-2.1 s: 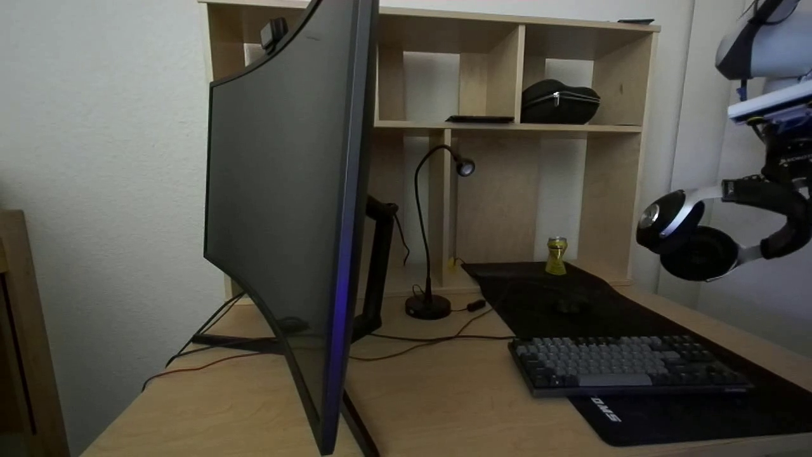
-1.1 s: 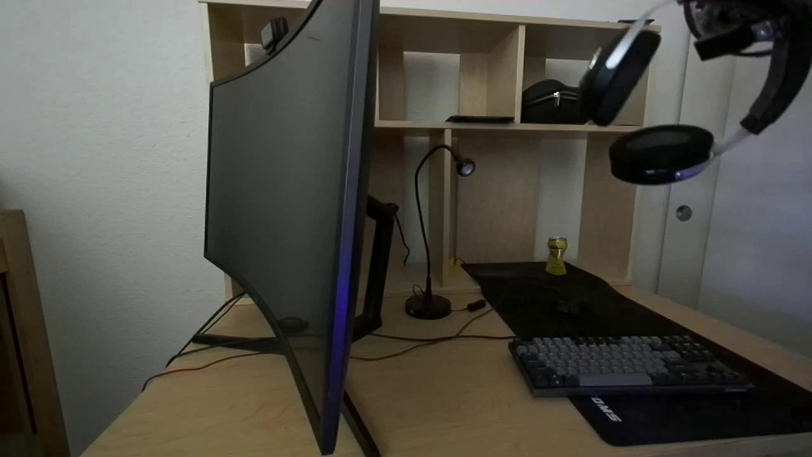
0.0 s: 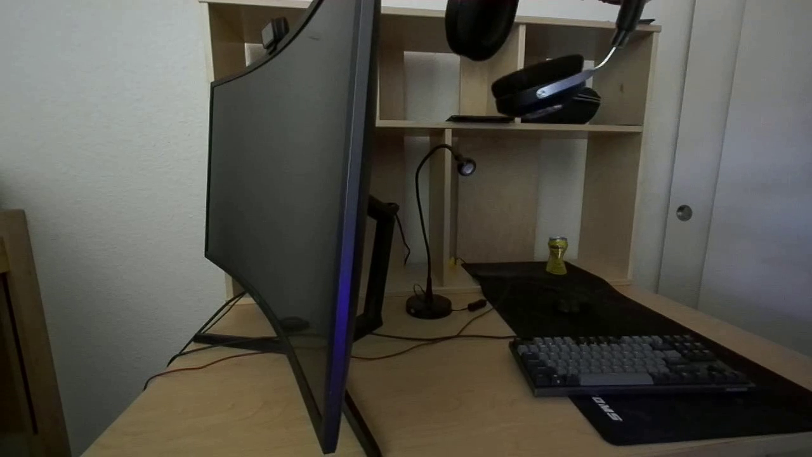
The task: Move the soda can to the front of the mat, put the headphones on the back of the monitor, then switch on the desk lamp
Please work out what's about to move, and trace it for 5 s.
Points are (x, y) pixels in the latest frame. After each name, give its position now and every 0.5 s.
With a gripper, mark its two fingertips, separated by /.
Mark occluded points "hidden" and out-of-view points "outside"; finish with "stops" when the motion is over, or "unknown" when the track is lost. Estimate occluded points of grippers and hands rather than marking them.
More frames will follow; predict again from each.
black and silver headphones: (546, 33) (542, 53) (422, 53) (420, 99) (377, 118) (369, 131) (360, 145) (355, 161) (357, 176) (369, 189) (382, 202)
gripper: outside outside outside (422, 29)/(420, 41) (375, 54)/(374, 64) (371, 72)/(370, 82) (358, 89)/(357, 98) (350, 96)/(349, 104) (338, 134)/(338, 142) (334, 129)/(341, 156) (356, 143)/(376, 173)

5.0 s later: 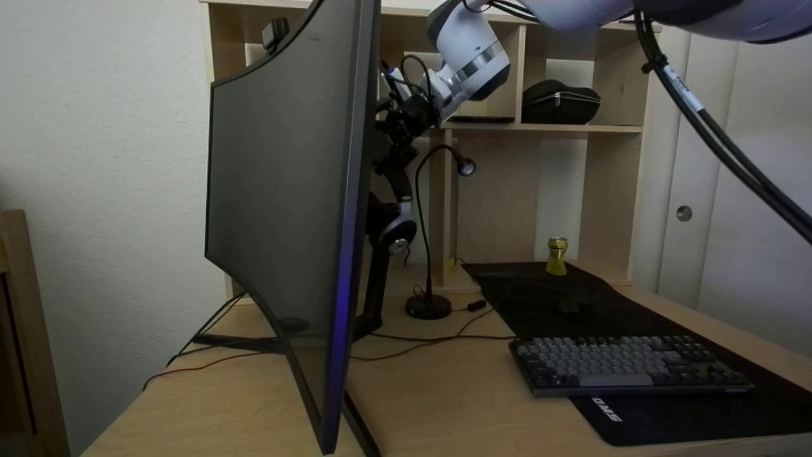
black and silver headphones: (382, 202) (380, 222) (378, 240) stops
gripper: (356, 143)/(376, 173) (367, 187)/(393, 207) (347, 115)/(376, 136) (404, 26)/(433, 49) (495, 40)/(520, 66) (510, 116)/(537, 138) (518, 164)/(547, 184) (511, 210)/(538, 234) (529, 222)/(556, 251) (544, 232)/(572, 265) (568, 229)/(600, 260)

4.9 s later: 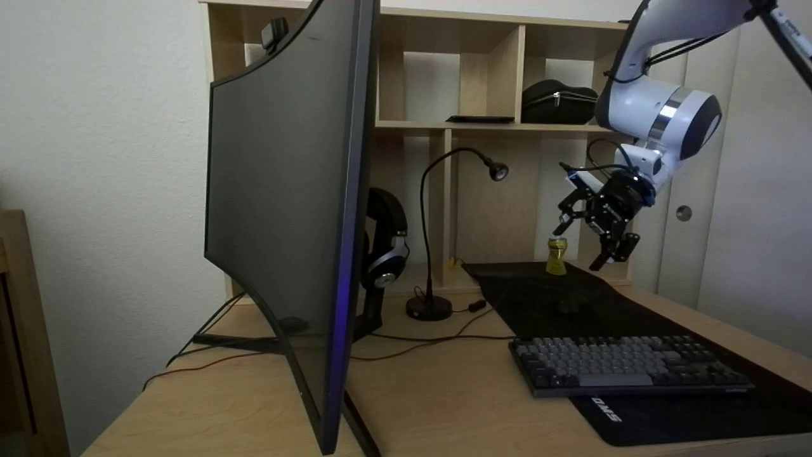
gripper: (559, 238)/(591, 270) (572, 223)/(600, 255) (560, 221)/(577, 249) (563, 231)/(573, 256) (548, 210)/(551, 232) (570, 213)/(554, 232) (574, 208)/(552, 226) (535, 225)/(514, 230) (534, 233)/(510, 236) (523, 258)/(497, 256) (516, 268)/(490, 265)

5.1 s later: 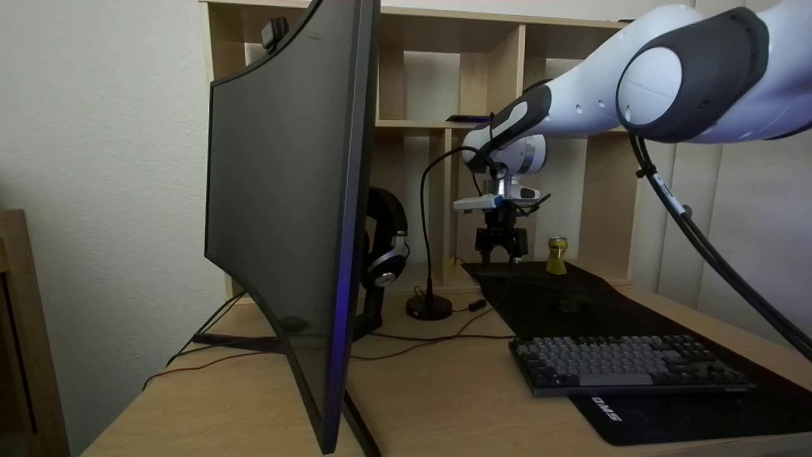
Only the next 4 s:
gripper: (513, 273)/(487, 268) (502, 288)/(477, 281) (498, 297)/(474, 289) (486, 305)/(464, 294) (482, 304)/(460, 292) (488, 313)/(467, 302) (489, 316)/(470, 306) (483, 313)/(475, 309) (482, 312)/(477, 310)

